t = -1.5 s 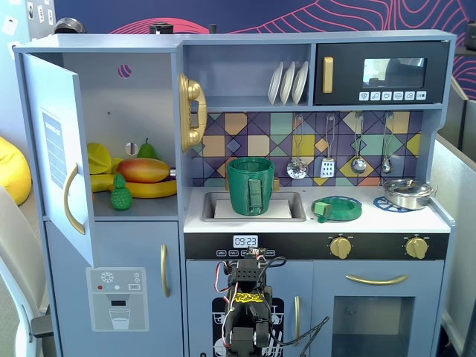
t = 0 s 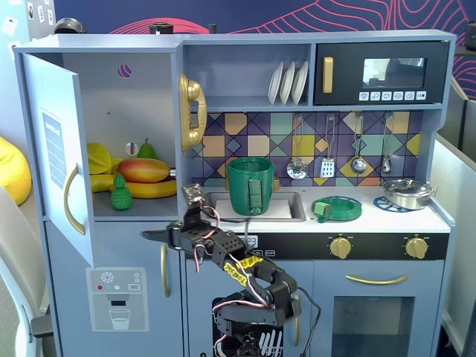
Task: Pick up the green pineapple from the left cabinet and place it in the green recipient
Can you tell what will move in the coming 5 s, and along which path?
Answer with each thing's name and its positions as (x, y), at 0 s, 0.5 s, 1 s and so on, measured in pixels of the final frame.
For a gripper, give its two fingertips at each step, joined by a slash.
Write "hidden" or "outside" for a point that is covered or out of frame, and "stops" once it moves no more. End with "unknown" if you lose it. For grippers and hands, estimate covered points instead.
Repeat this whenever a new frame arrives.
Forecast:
green toy pineapple: (121, 193) (121, 193) (121, 193) (122, 192) (128, 188) (134, 183) hidden hidden hidden hidden hidden
gripper: (163, 215)/(166, 237) (146, 190)/(148, 217) (139, 180)/(141, 207) (133, 179)/(135, 206) (126, 179)/(129, 203) (129, 173)/(131, 180) (163, 167)/(166, 174) (232, 146)/(233, 153) (258, 130)/(258, 139) (261, 136)/(260, 164) (254, 213)/(252, 242)

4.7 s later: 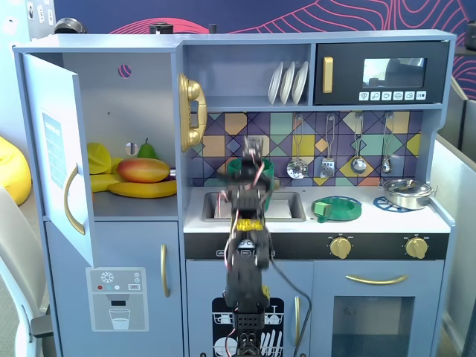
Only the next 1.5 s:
gripper: (255, 160)/(253, 189) (254, 258)/(252, 285) (253, 324)/(251, 343) (253, 323)/(251, 342)

